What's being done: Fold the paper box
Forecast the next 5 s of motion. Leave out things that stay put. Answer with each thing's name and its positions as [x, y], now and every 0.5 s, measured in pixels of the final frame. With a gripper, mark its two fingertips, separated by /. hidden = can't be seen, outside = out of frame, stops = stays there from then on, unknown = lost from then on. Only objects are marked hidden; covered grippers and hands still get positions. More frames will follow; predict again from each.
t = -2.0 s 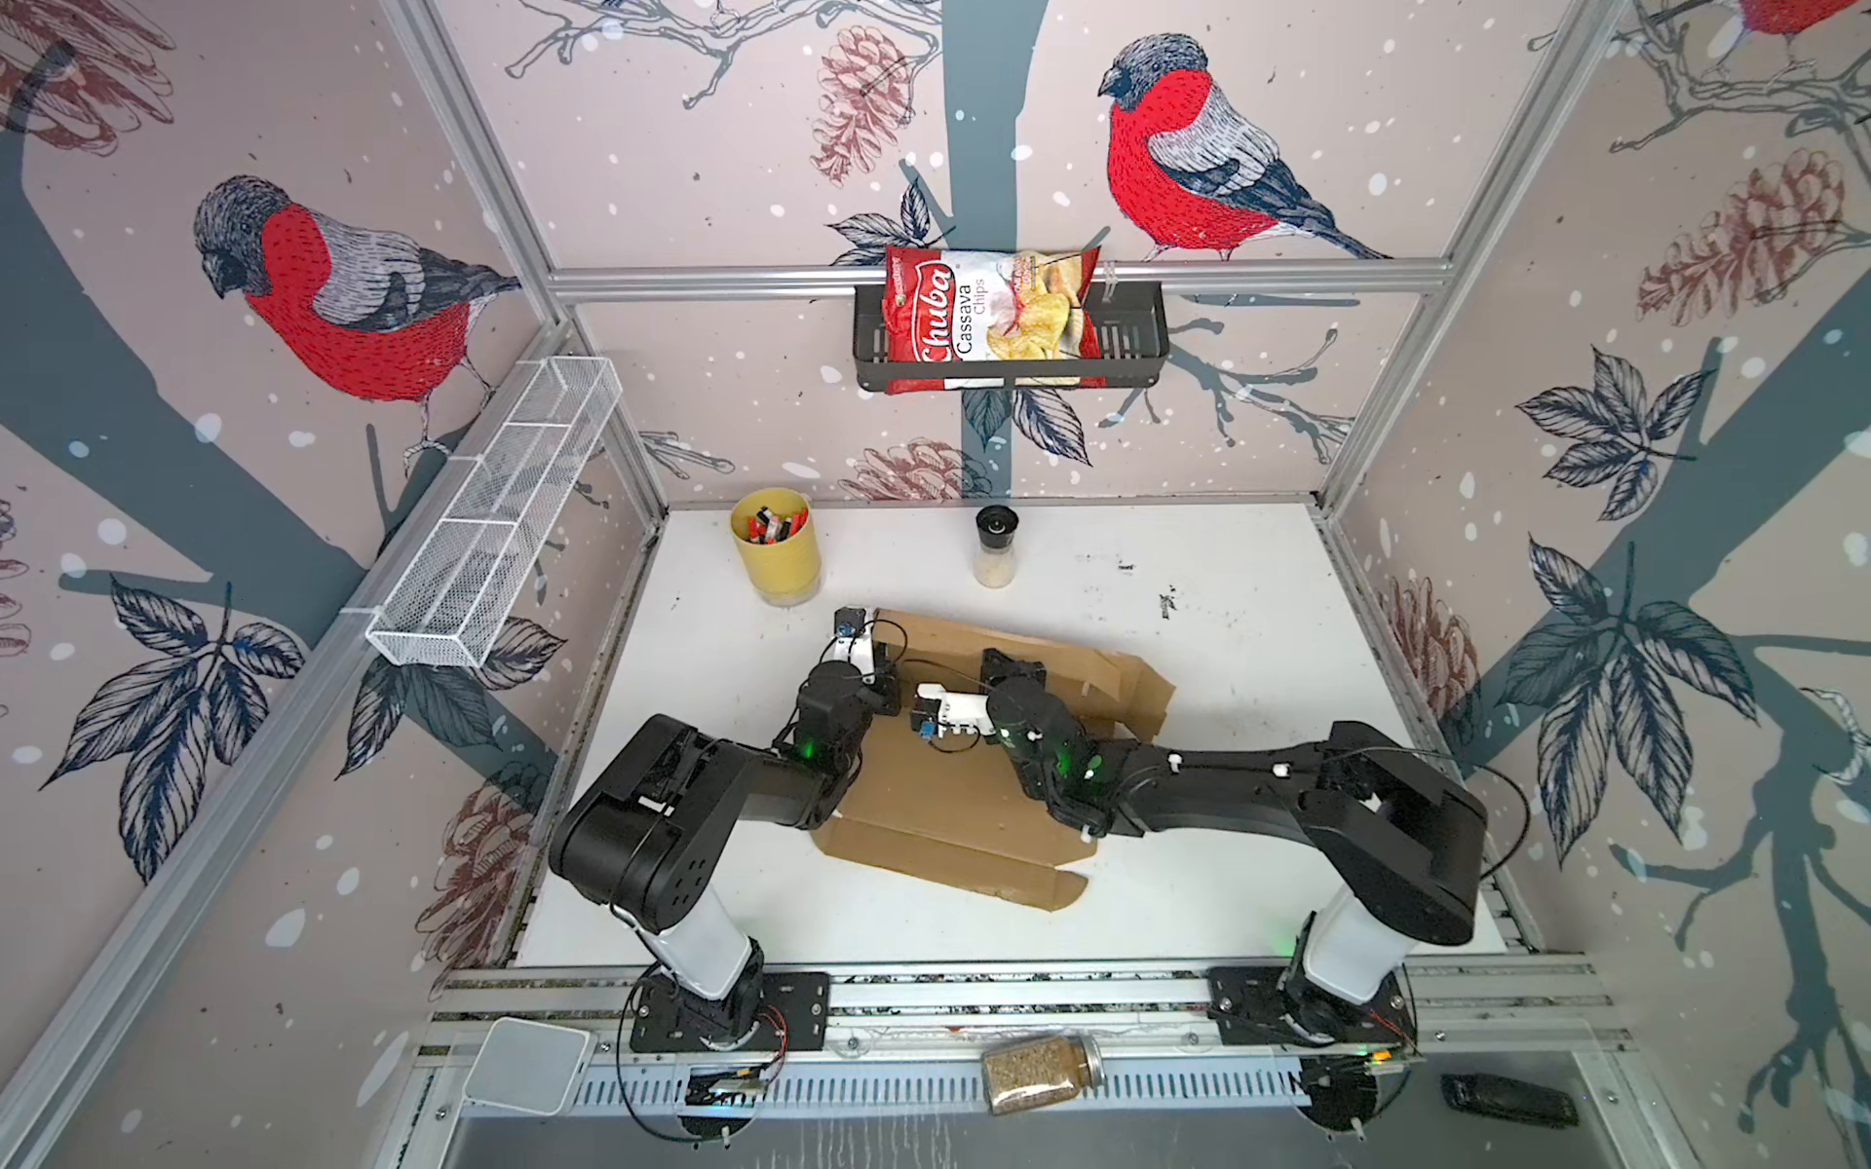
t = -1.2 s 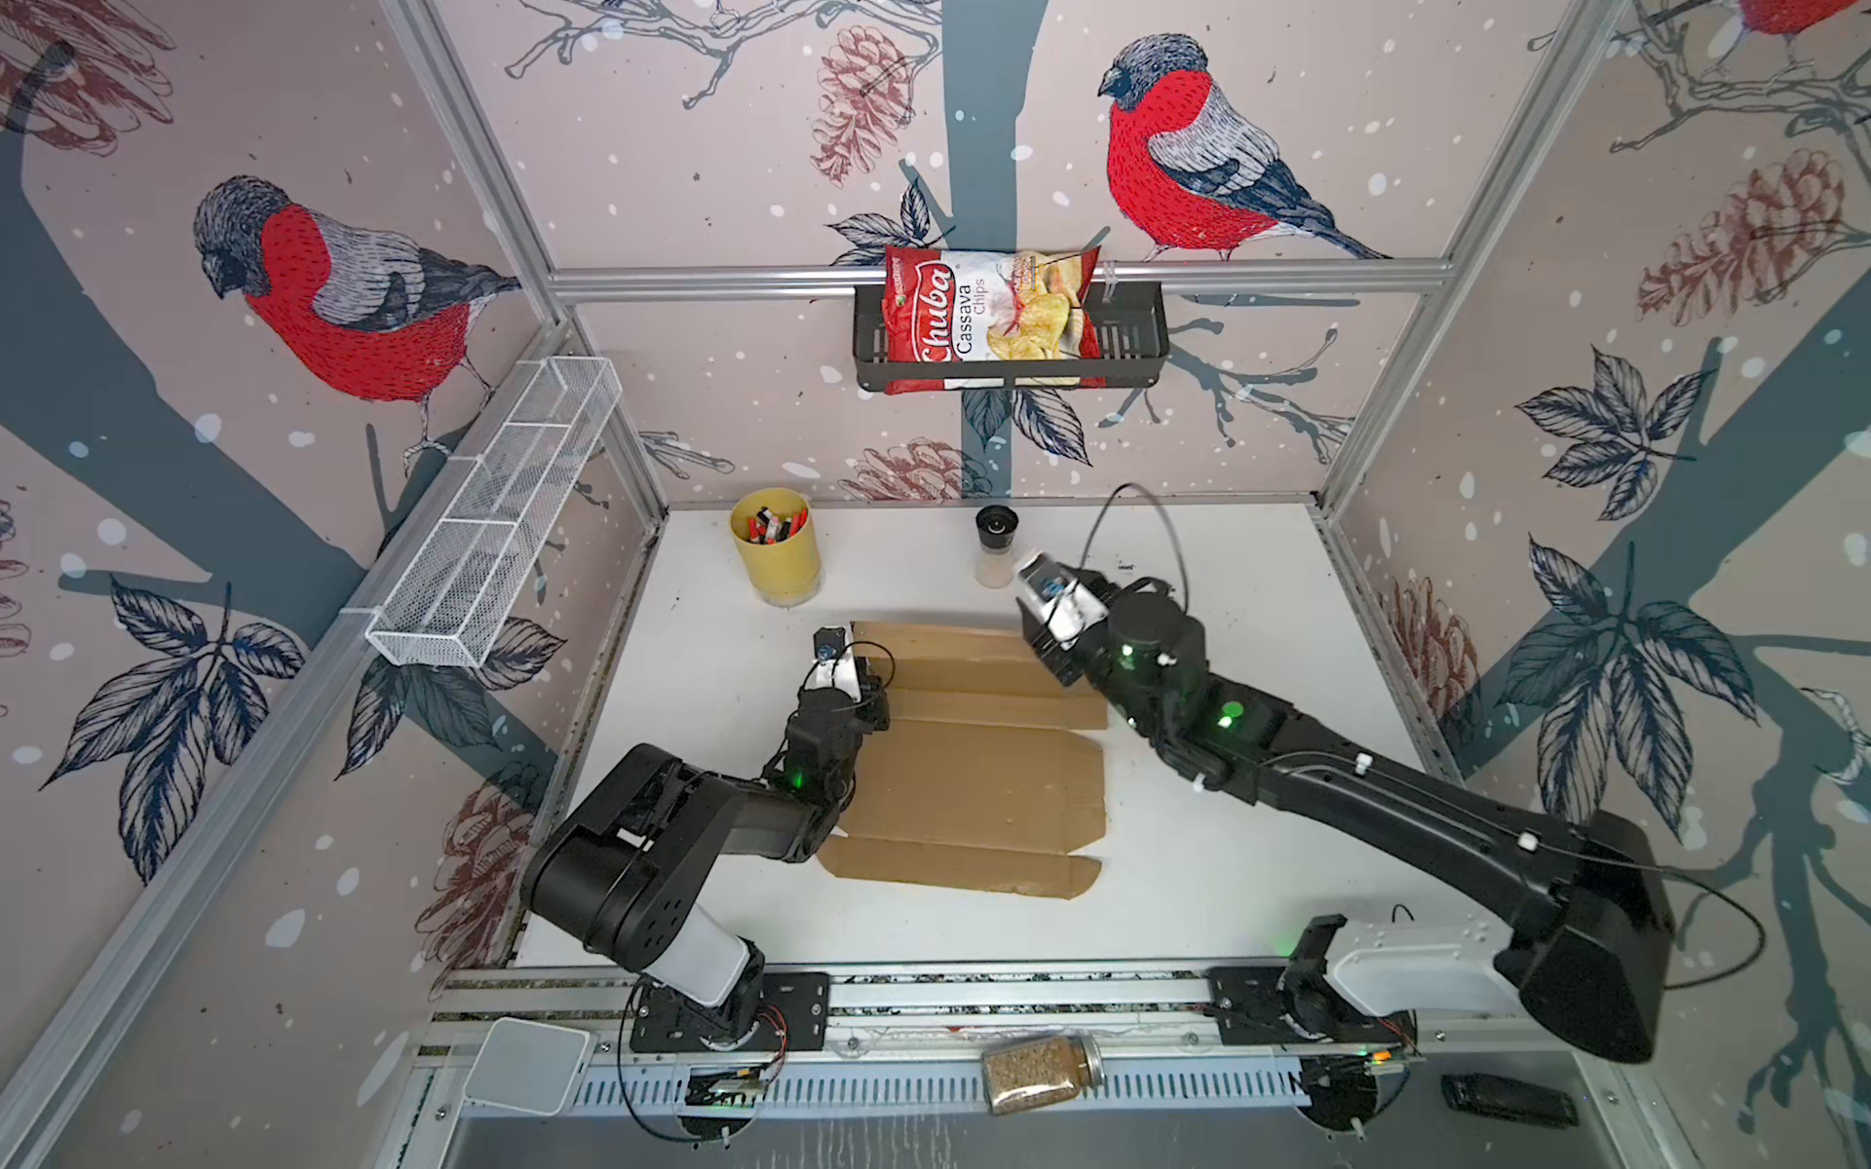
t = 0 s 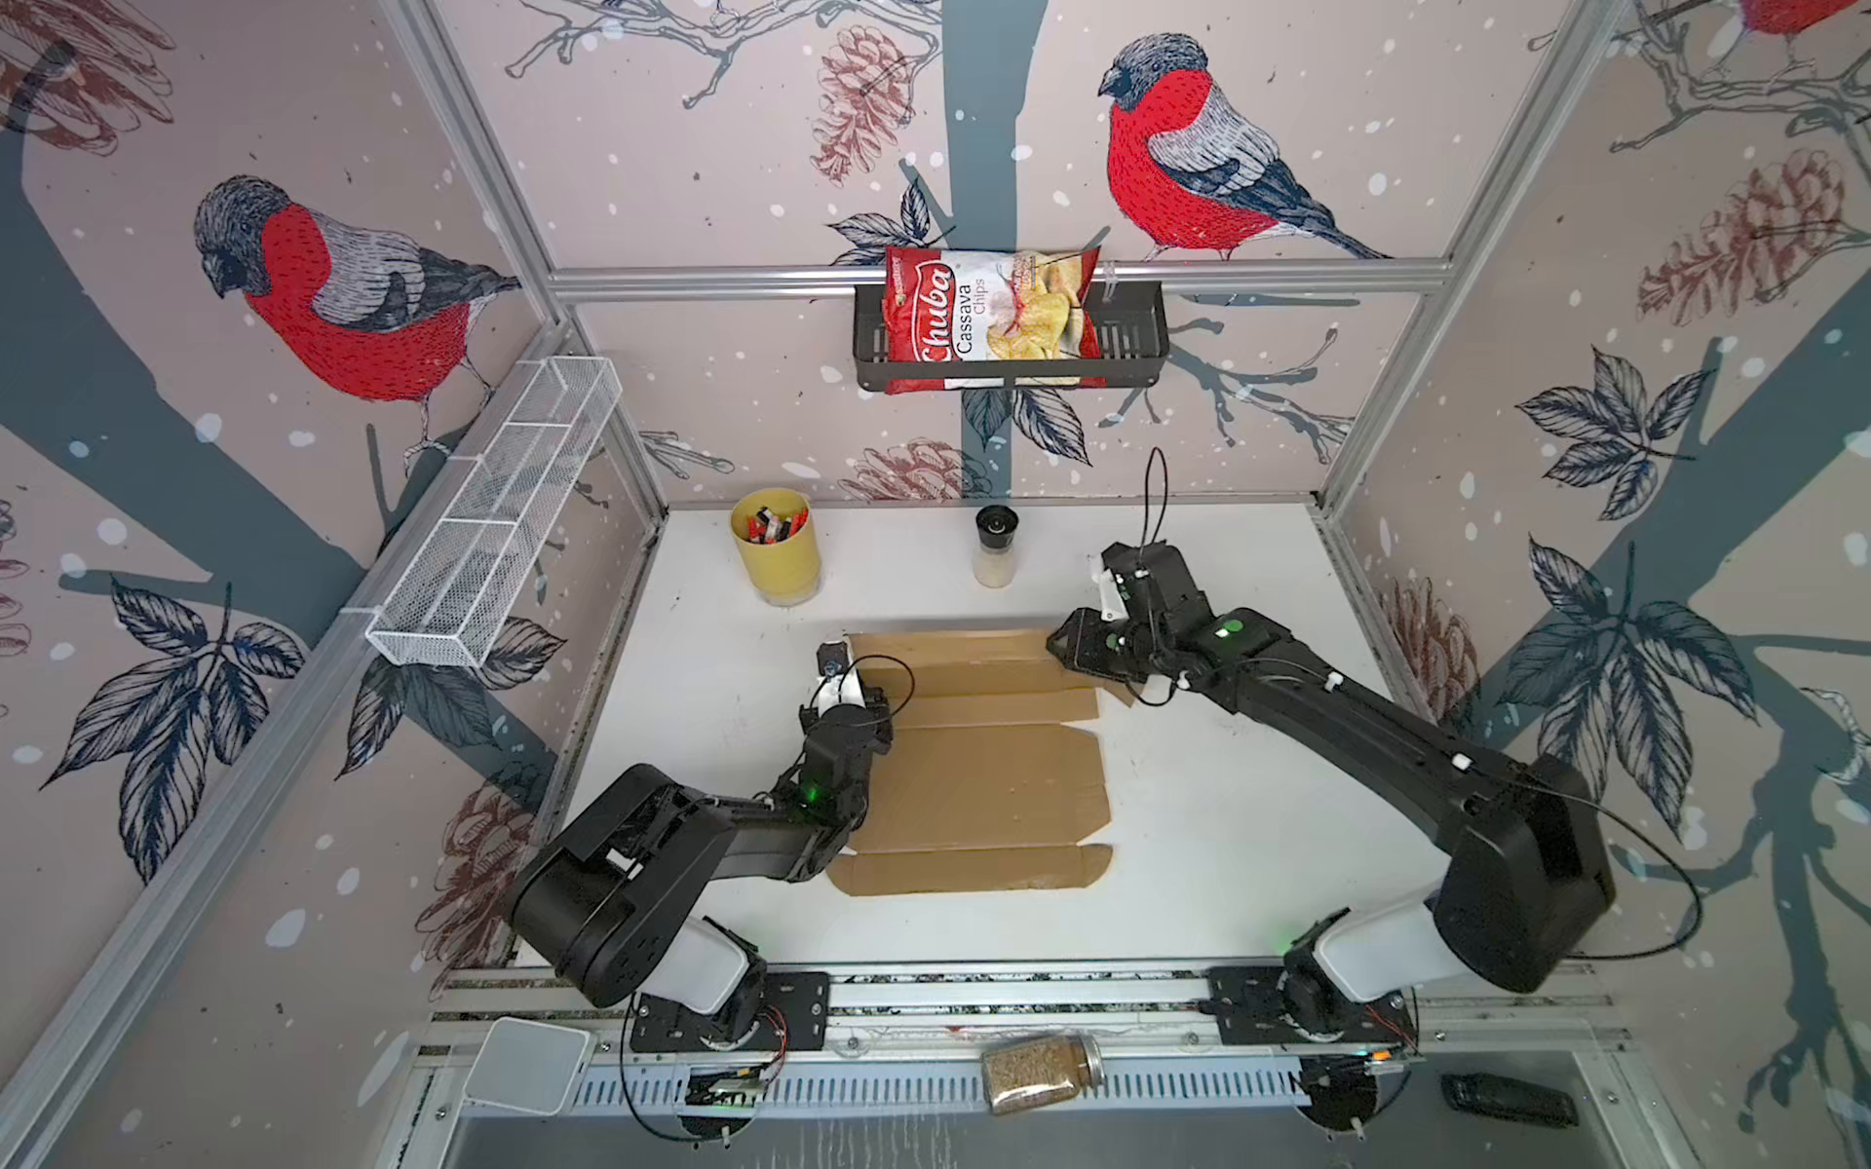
robot's right gripper: [1049, 642]/[1070, 648] [1050, 613]/[1078, 620] [1108, 681]/[1120, 686] [1080, 679]/[1097, 686] [1068, 673]/[1088, 680] [1062, 665]/[1080, 670] [1075, 677]/[1094, 682] [1069, 675]/[1094, 680] [1063, 666]/[1081, 670] [1044, 672]/[1060, 674] [1051, 663]/[1074, 667]

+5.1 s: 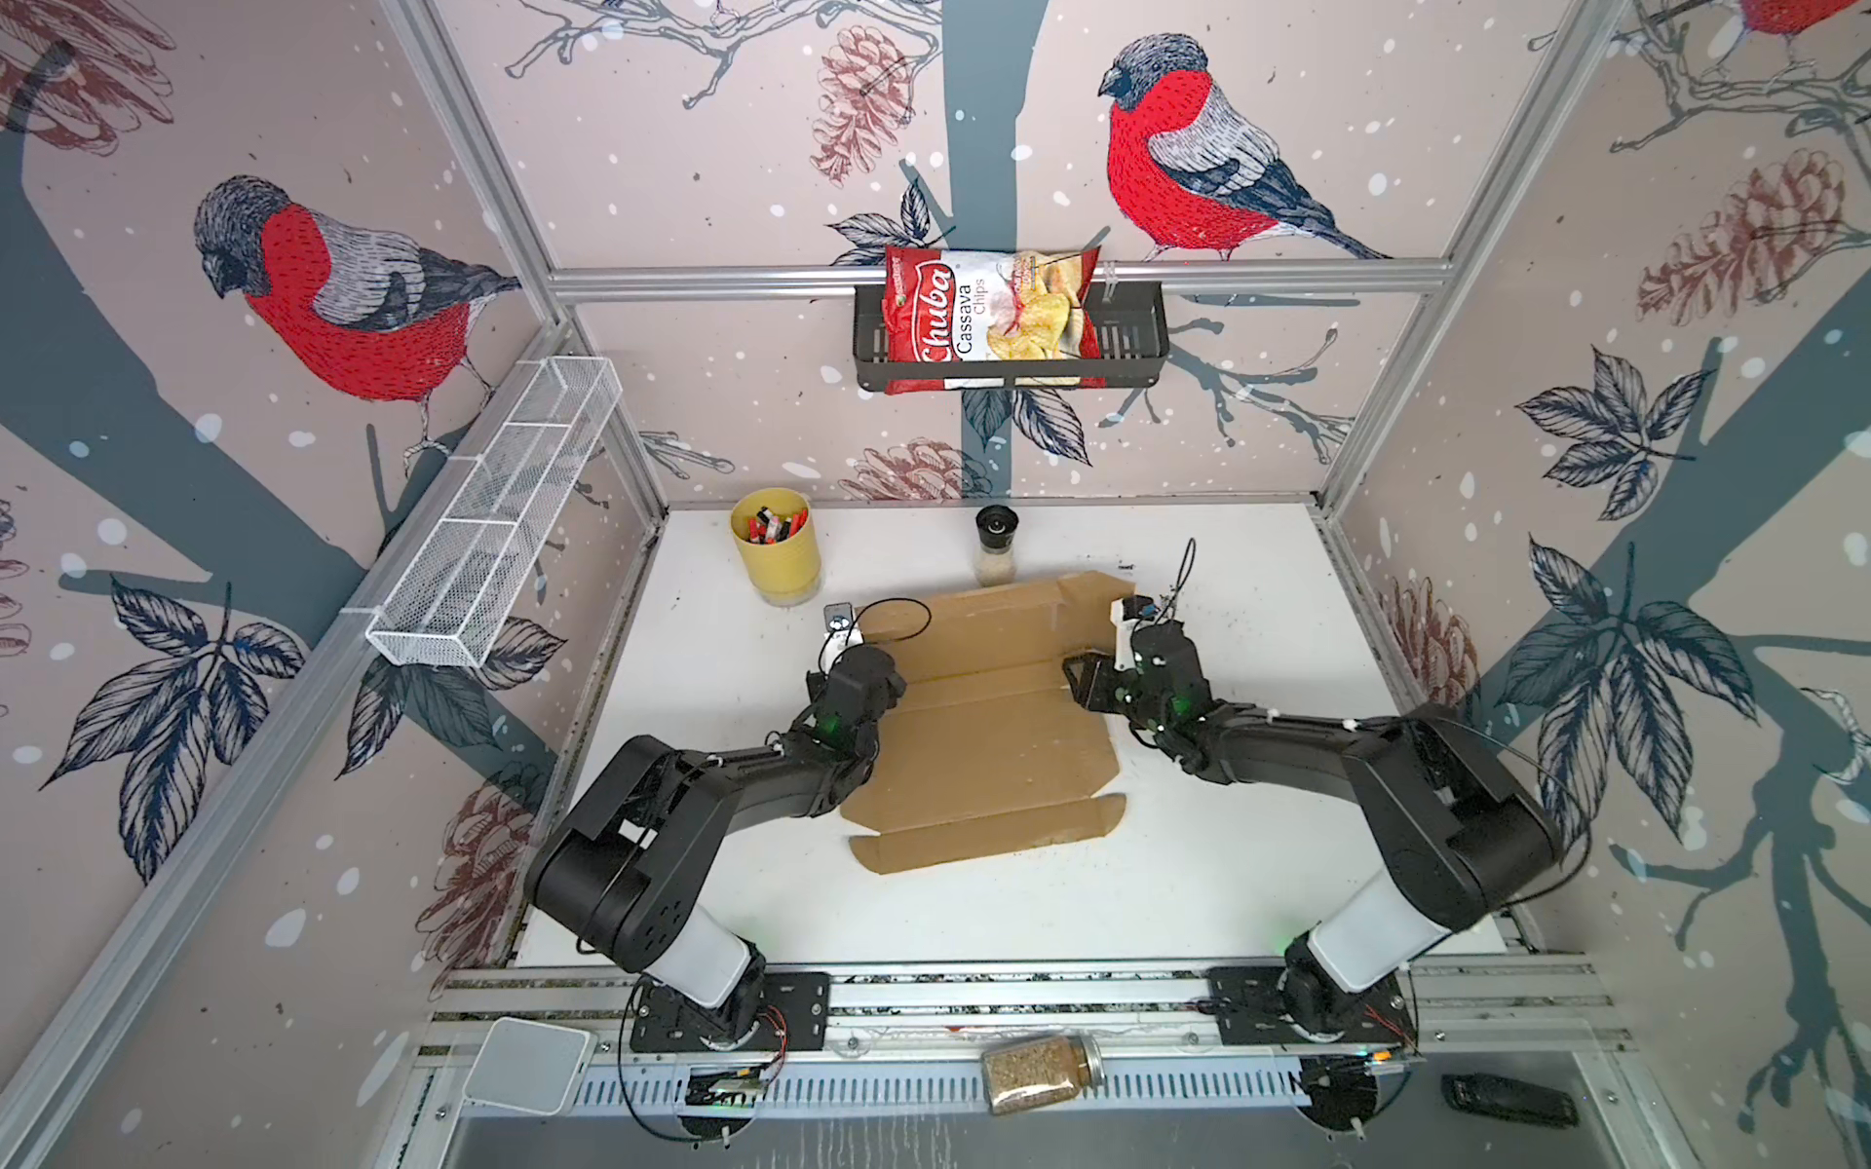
robot's right gripper: [1064, 664]/[1090, 667] [1156, 617]/[1192, 623] [1114, 597]/[1146, 591] [1120, 631]/[1136, 626] [1121, 626]/[1129, 623] [1114, 620]/[1122, 617] [1109, 656]/[1110, 655] [1097, 689]/[1098, 688] [1070, 690]/[1072, 689] [1057, 702]/[1064, 698] [1064, 664]/[1090, 650]

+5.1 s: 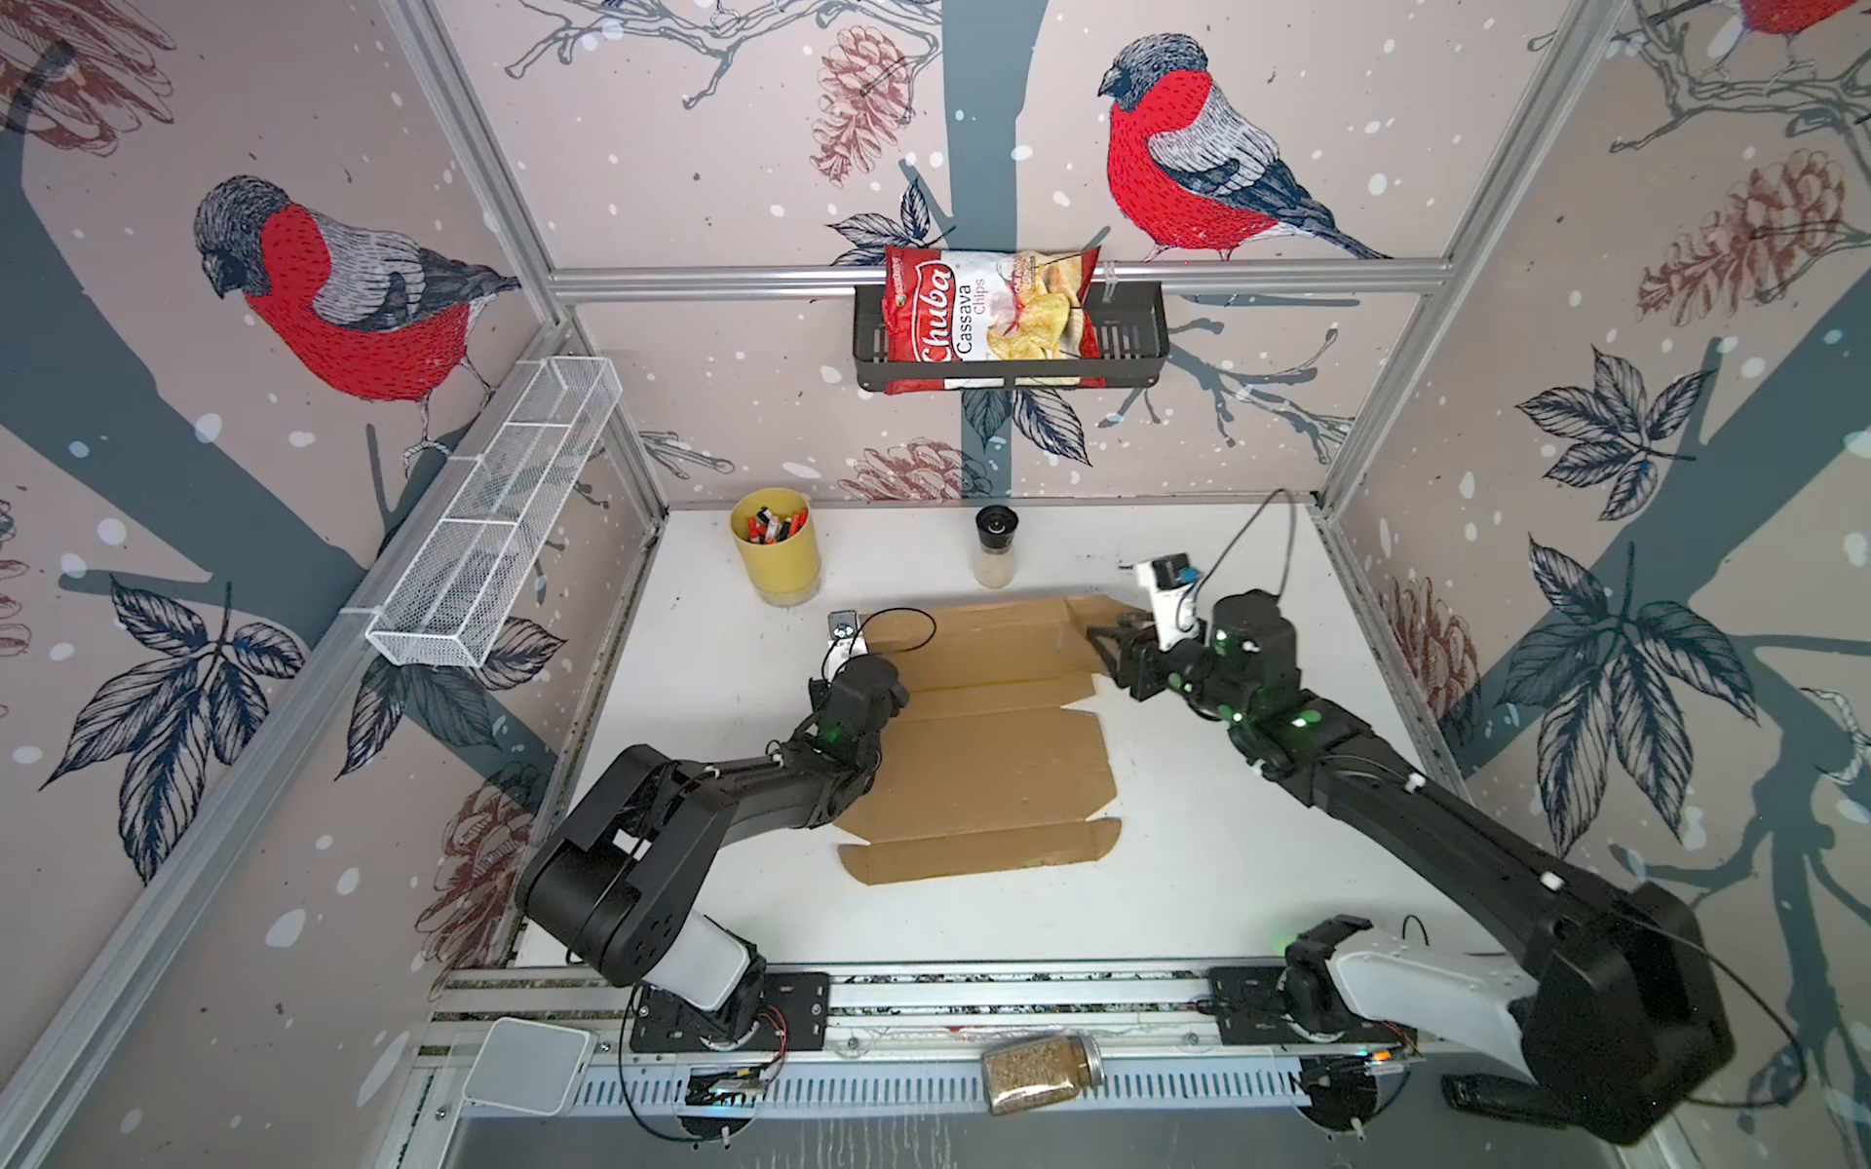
robot's left gripper: [854, 656]/[856, 656] [861, 652]/[864, 651] [862, 650]/[865, 650] [852, 653]/[854, 653] [855, 654]/[857, 654] [857, 652]/[859, 651] [858, 637]/[860, 637] [867, 628]/[869, 628] stops
robot's right gripper: [1089, 632]/[1118, 620] [1120, 570]/[1147, 582] [1090, 618]/[1103, 634] [1071, 631]/[1084, 645] [1059, 619]/[1076, 635] [1039, 612]/[1056, 627] [1051, 612]/[1070, 620] [1074, 606]/[1096, 606] [1068, 623]/[1097, 616] [1064, 615]/[1094, 603] [1075, 608]/[1086, 605]

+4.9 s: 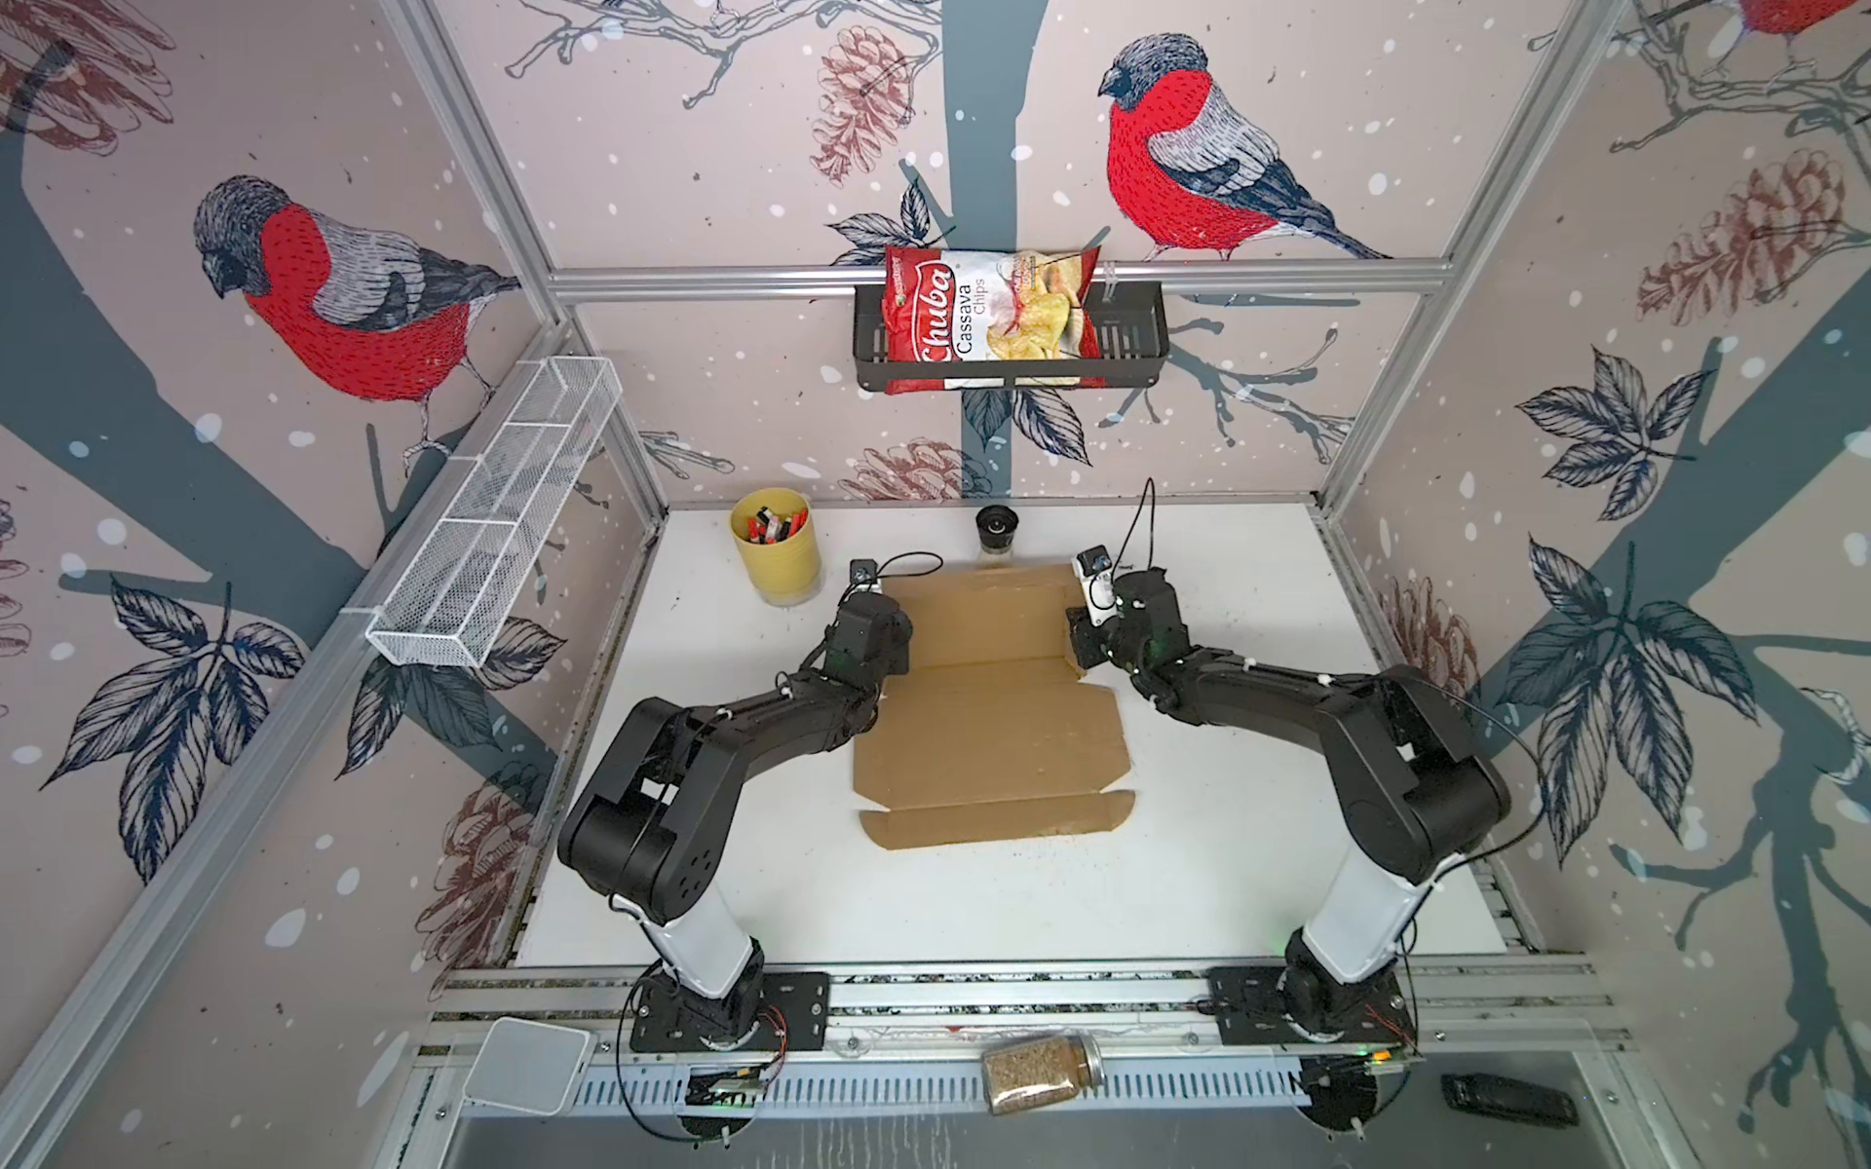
brown cardboard box: [988, 707] [995, 714] [994, 719] [993, 721] [992, 722] [994, 738] [997, 743] [997, 745] [1000, 747] [993, 739] [986, 739]
robot's right gripper: [1069, 613]/[1086, 606] [1084, 610]/[1087, 609] [1075, 632]/[1104, 623] [1084, 638]/[1103, 634] [1074, 640]/[1119, 631] [1124, 609]/[1154, 621] [1096, 626]/[1125, 644] [1084, 638]/[1104, 649] [1086, 638]/[1106, 650] [1109, 603]/[1136, 619] [1140, 611]/[1169, 630]

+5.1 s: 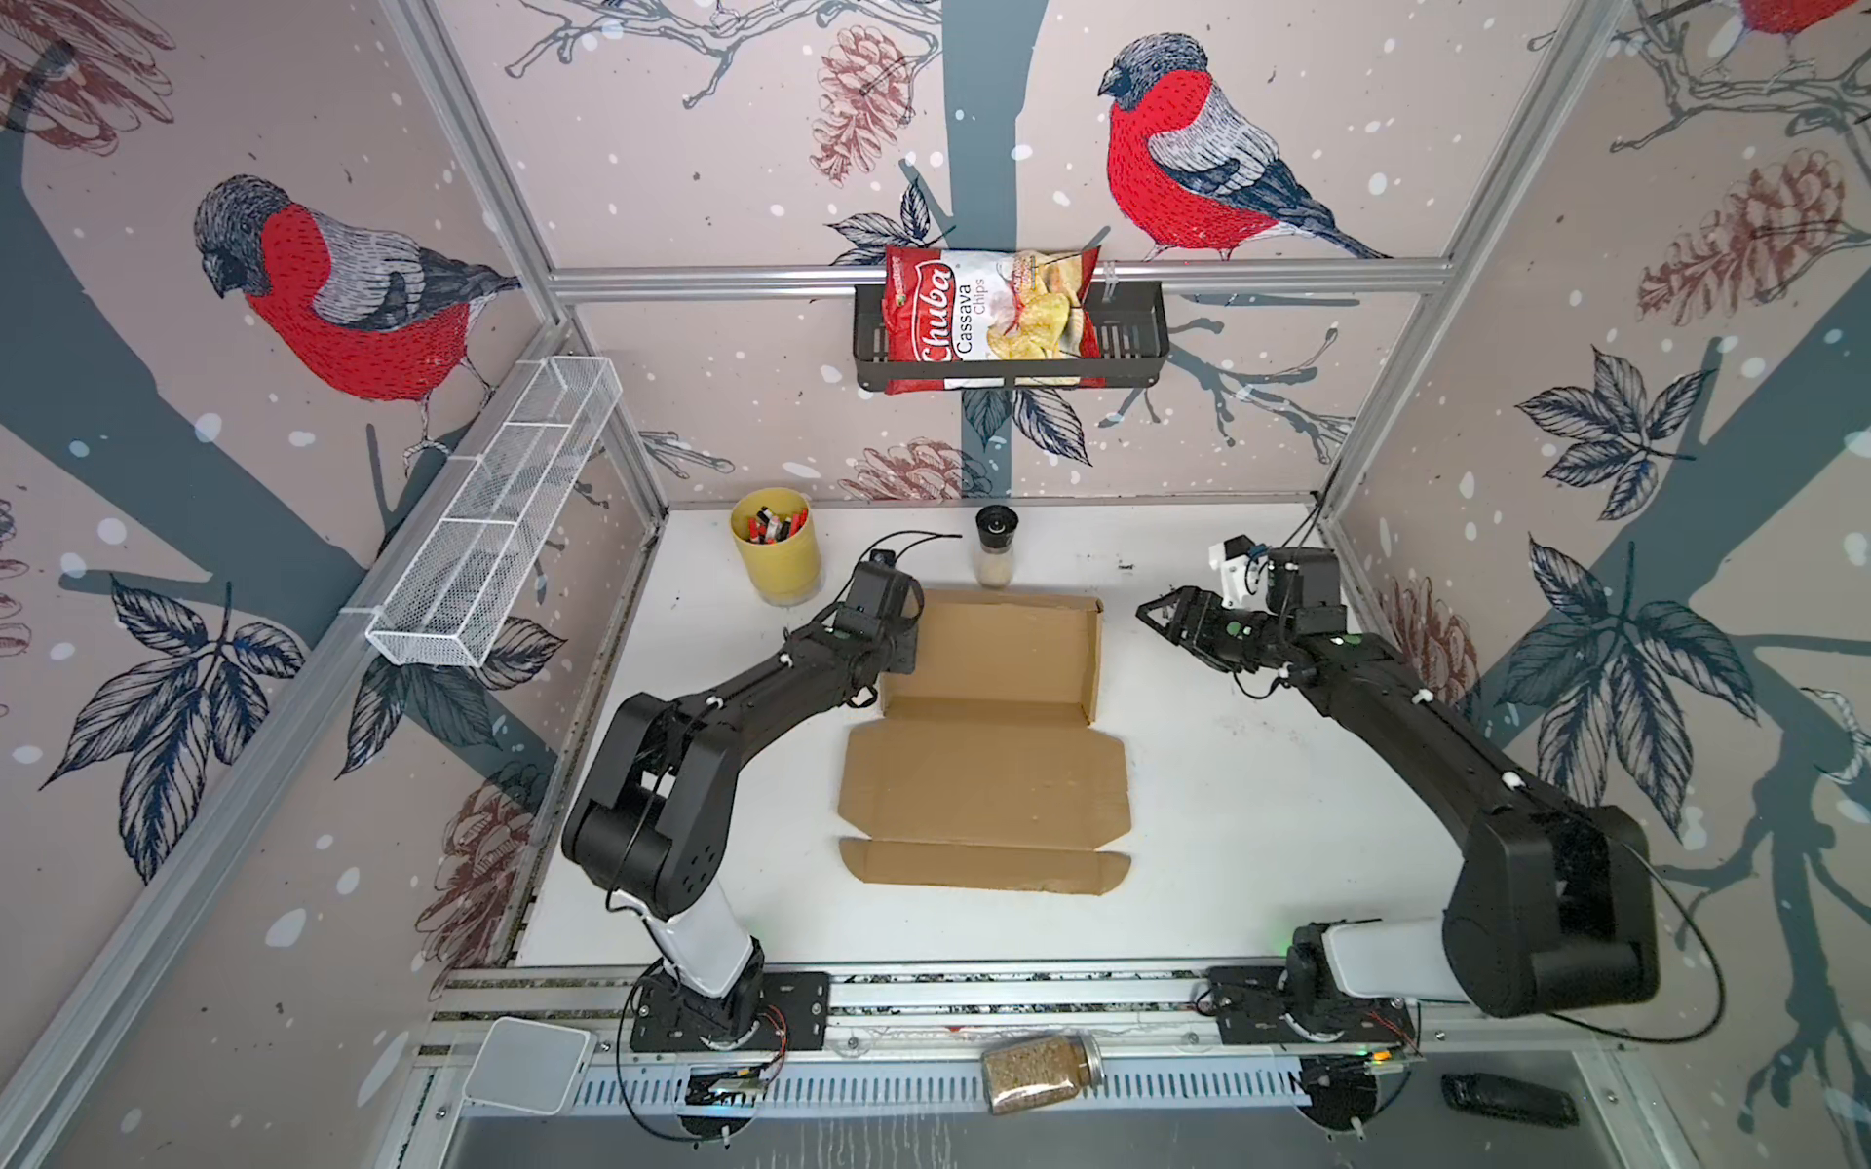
brown cardboard box: [985, 739] [985, 739] [996, 715] [1003, 697] [996, 709] [985, 732] [973, 754] [997, 735] [1057, 719] [1021, 720] [1002, 724]
robot's left gripper: [885, 635]/[888, 635] [904, 647]/[907, 647] [903, 652]/[928, 662] [896, 594]/[931, 605] [854, 585]/[893, 591] [820, 572]/[863, 575] [821, 577]/[863, 578] [821, 575]/[864, 575] [819, 564]/[862, 564] [817, 583]/[859, 583] [792, 623]/[834, 618]
robot's right gripper: [1138, 612]/[1167, 630] [1081, 609]/[1117, 615] [1056, 624]/[1096, 622] [1049, 618]/[1088, 618] [1066, 673]/[1099, 682] [1040, 705]/[1076, 711] [992, 670]/[1023, 661] [1034, 665]/[1048, 665] [1148, 686]/[1161, 700] [1103, 735]/[1131, 749] [1051, 636]/[1089, 625]

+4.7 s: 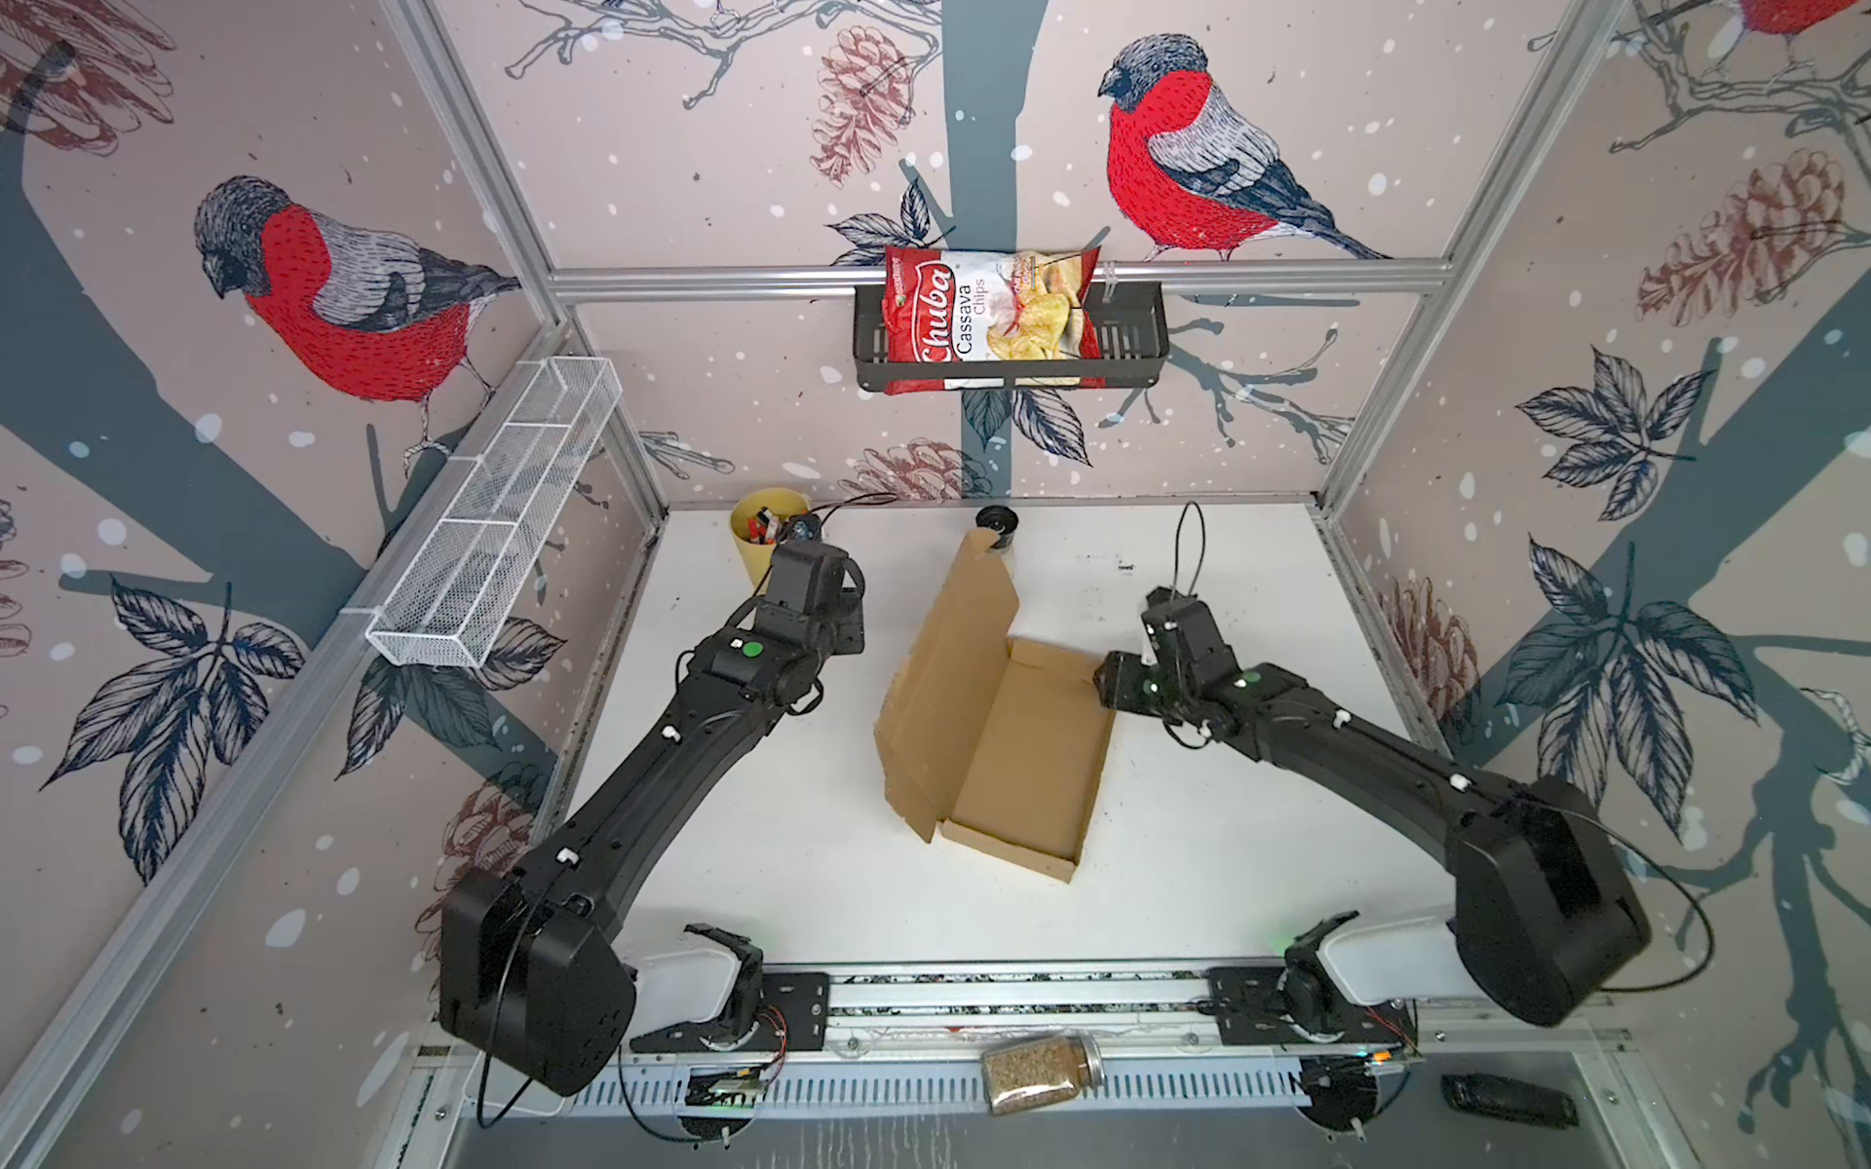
brown cardboard box: [997, 722] [1006, 725] [1006, 719] [1003, 660] [1000, 660] [1000, 660] [962, 660] stops
robot's left gripper: [806, 604]/[848, 601] [788, 644]/[827, 635] [788, 659]/[837, 646] [754, 663]/[818, 639] [810, 679]/[860, 667] [858, 739]/[896, 724] [873, 721]/[903, 709] [843, 707]/[880, 695] [768, 630]/[822, 619] [776, 624]/[824, 624] [795, 623]/[840, 630]
robot's right gripper: [1095, 677]/[1134, 684] [1045, 642]/[1081, 626] [1046, 654]/[1069, 643] [1099, 677]/[1123, 680] [1116, 652]/[1147, 664] [1126, 662]/[1152, 677] [1065, 694]/[1088, 703] [1084, 656]/[1109, 664] [1120, 553]/[1186, 554] [1077, 567]/[1123, 545] [1058, 588]/[1094, 556]

